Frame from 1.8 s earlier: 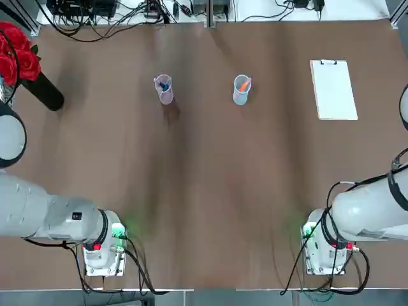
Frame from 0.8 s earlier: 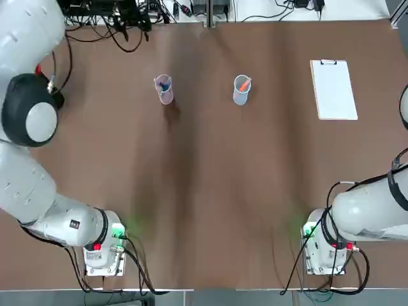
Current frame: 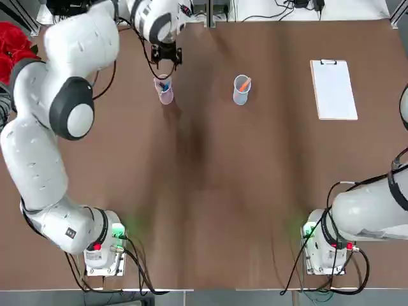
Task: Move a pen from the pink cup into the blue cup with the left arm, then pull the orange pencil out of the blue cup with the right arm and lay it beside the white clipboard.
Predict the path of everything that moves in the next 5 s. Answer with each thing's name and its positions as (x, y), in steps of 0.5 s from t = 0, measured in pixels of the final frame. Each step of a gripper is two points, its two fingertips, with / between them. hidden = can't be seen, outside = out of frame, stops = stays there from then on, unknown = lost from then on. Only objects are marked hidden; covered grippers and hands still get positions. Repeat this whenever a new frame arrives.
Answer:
blue pen: (166, 88) (166, 88) (166, 88) (166, 88) (166, 88) (166, 88) (166, 85) (161, 71) (171, 62) (190, 57) (217, 56)
left gripper: (157, 69)/(176, 69) (161, 74)/(176, 75) (164, 78)/(176, 79) (164, 78)/(175, 79) (164, 78)/(173, 79) (165, 78)/(171, 79) (166, 77)/(170, 78) (160, 60)/(165, 60) (169, 50)/(174, 50) (186, 44)/(192, 43) (212, 46)/(217, 44)

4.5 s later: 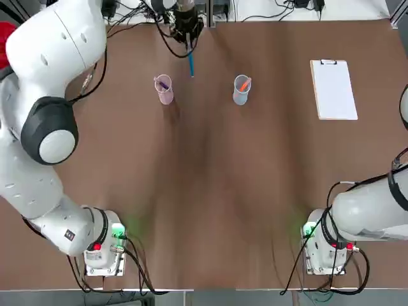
blue pen: (190, 57) (217, 56) (233, 59) (238, 65) (239, 71) (241, 82) (242, 87) stops
left gripper: (186, 44)/(192, 43) (212, 46)/(217, 44) (228, 52)/(233, 50) (233, 58)/(238, 56) (235, 63)/(240, 61) (233, 65)/(243, 61) (213, 60)/(230, 56) (170, 46)/(191, 44) (93, 22)/(115, 19) outside outside
right gripper: outside outside outside outside outside outside outside outside (315, 10)/(332, 17) (261, 52)/(276, 58) (256, 61)/(269, 67)

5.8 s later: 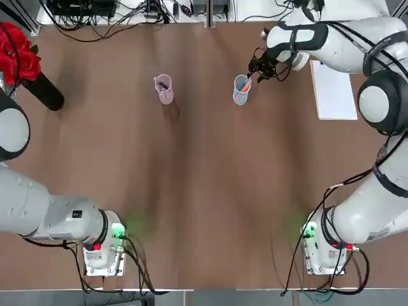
orange pencil: (244, 89) (244, 89) (244, 89) (244, 89) (244, 89) (244, 90) (244, 89) (243, 89) (241, 82) (256, 73) (287, 76)
right gripper: (248, 76)/(258, 82) (247, 80)/(257, 85) (247, 83)/(255, 87) (247, 82)/(255, 87) (247, 82)/(253, 85) (248, 81)/(252, 84) (248, 80)/(251, 83) (247, 79)/(250, 82) (247, 71)/(250, 73) (262, 58)/(266, 61) (291, 60)/(295, 62)

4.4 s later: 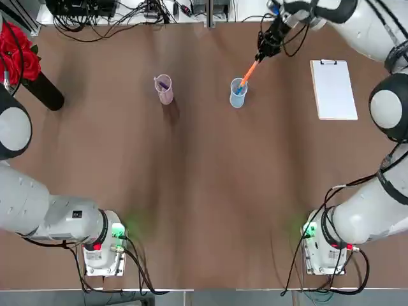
orange pencil: (249, 73) (284, 71) (302, 96) (300, 96) (299, 90) (300, 84) (299, 85) stops
right gripper: (256, 59)/(259, 62) (288, 55)/(292, 57) (303, 80)/(308, 82) (300, 83)/(304, 84) (296, 76)/(300, 77) (296, 71)/(301, 71) (295, 73)/(299, 73) (294, 74)/(299, 75) (293, 75)/(299, 75) outside outside

